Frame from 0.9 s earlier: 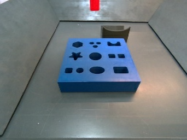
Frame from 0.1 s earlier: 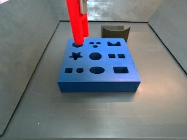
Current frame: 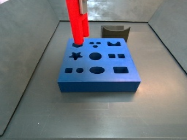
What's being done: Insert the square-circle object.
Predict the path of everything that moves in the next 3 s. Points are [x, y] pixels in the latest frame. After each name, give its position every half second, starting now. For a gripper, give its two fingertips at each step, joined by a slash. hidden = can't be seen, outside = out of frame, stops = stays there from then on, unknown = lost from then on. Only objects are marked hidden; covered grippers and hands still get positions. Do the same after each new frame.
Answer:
red square-circle peg: [78, 17] [75, 21] [68, 27] [67, 46] [68, 54] [71, 59] [74, 65]
gripper: [85, 12]/[71, 10] [79, 18]/[69, 14] [70, 26]/[65, 20] [66, 46]/[66, 38] [65, 57]/[67, 48] [72, 60]/[74, 51] [68, 71]/[72, 62]

